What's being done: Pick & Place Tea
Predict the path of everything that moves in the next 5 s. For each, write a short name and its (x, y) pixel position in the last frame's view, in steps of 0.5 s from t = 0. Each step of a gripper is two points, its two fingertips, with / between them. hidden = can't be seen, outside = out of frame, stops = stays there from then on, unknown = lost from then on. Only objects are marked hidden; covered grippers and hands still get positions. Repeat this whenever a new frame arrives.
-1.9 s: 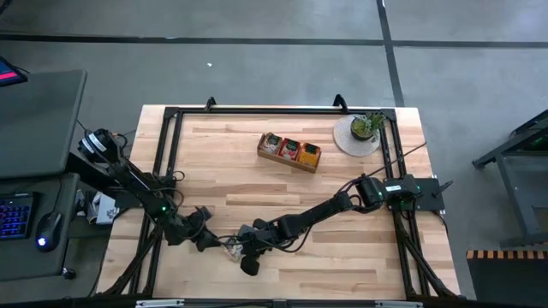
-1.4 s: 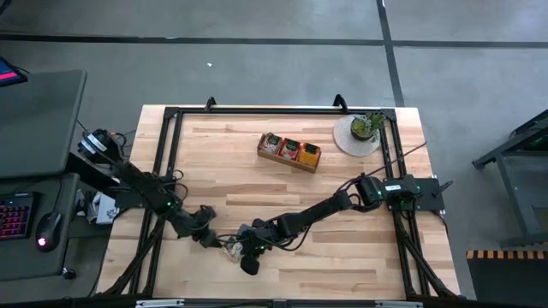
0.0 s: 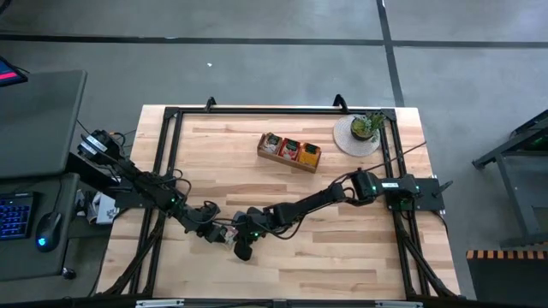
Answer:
pale tea packet: (230, 237) (231, 236) (231, 234) (245, 218) (254, 168) (261, 152) (268, 137) (269, 140) (271, 142) stops
robot's left gripper: (220, 238)/(224, 240) (223, 238)/(223, 238) (224, 236)/(224, 236) (240, 223)/(240, 223) (249, 173)/(249, 173) (258, 137)/(258, 137) (261, 133)/(261, 133) (262, 138)/(262, 138) (265, 141)/(265, 141) stops
robot's right gripper: (234, 238)/(234, 238) (235, 241)/(235, 241) (245, 232)/(245, 232) (272, 211)/(272, 211) (293, 195)/(293, 195) (314, 187)/(314, 187) (318, 177)/(318, 177) (329, 161)/(329, 161) stops

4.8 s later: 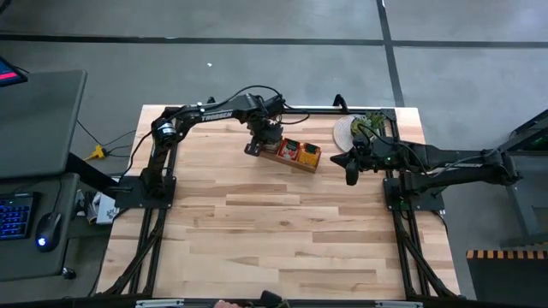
robot's left gripper: (266, 143)/(266, 143) (266, 143)/(266, 144) (272, 132)/(271, 139) (277, 120)/(276, 123) (262, 122)/(262, 122) (233, 135)/(233, 135) (219, 143)/(220, 143) (211, 144)/(211, 144) (211, 146)/(211, 146) stops
robot's right gripper: (330, 158)/(330, 158) (330, 159)/(330, 159) (331, 159)/(331, 159) (345, 154)/(345, 154) (346, 155)/(346, 155) (350, 147)/(350, 147) (352, 145)/(352, 145) (352, 144)/(352, 144) (354, 144)/(354, 144) (351, 146)/(351, 146) (349, 154)/(349, 154)

